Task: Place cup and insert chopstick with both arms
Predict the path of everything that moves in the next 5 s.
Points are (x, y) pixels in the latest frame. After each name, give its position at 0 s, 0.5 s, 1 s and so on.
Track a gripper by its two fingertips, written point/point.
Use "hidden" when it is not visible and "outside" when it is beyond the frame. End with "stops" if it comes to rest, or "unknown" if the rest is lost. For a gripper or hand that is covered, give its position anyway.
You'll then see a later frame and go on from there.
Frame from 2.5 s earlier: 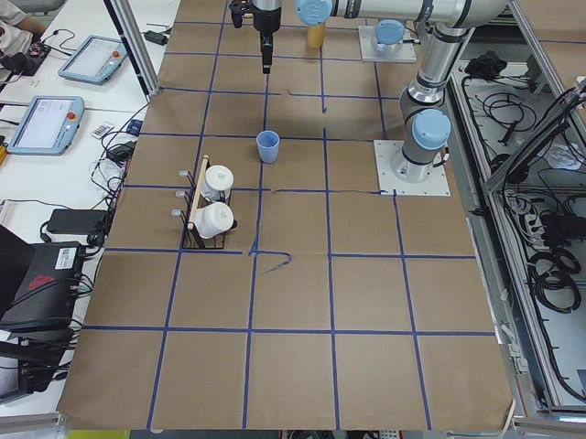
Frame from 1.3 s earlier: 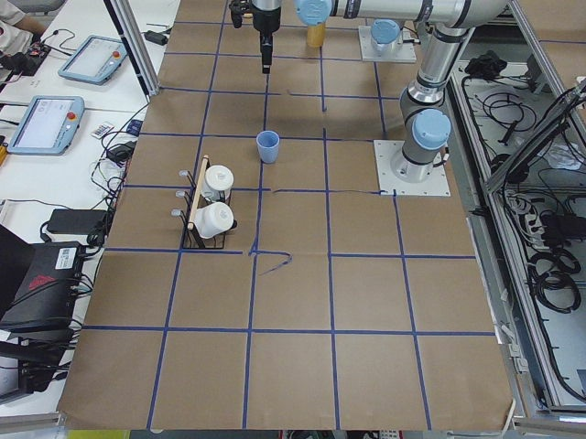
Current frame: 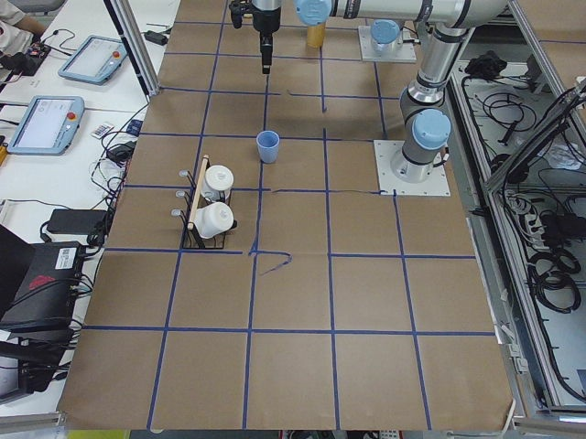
black gripper: (266, 73)/(266, 68) (266, 73)/(266, 68) (266, 73)/(266, 68) (266, 73)/(266, 68) (266, 73)/(266, 68) (266, 73)/(266, 68) (266, 90)/(266, 85) (266, 114)/(266, 108) (265, 133)/(265, 126) (264, 146)/(265, 137) (264, 157)/(265, 147)

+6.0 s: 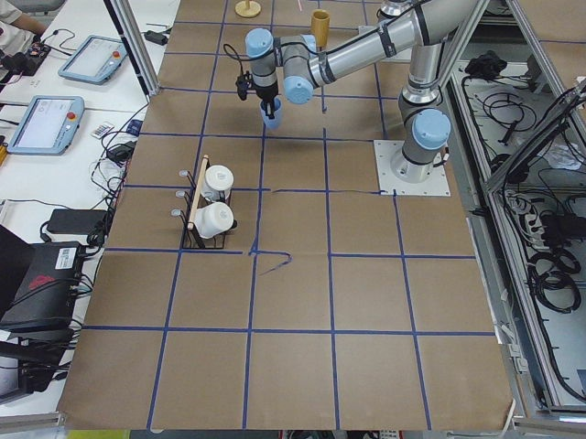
light blue cup: (271, 112) (267, 86) (266, 75) (266, 77) stops
pink chopstick: (299, 3) hidden hidden hidden hidden hidden hidden hidden (266, 57) stops
black gripper: (270, 119)/(271, 112) (269, 90)/(270, 84) (267, 76)/(268, 71) (265, 76)/(266, 71) (263, 77)/(264, 71) (265, 76)/(266, 70) (269, 73)/(269, 68) (273, 71)/(273, 66) stops

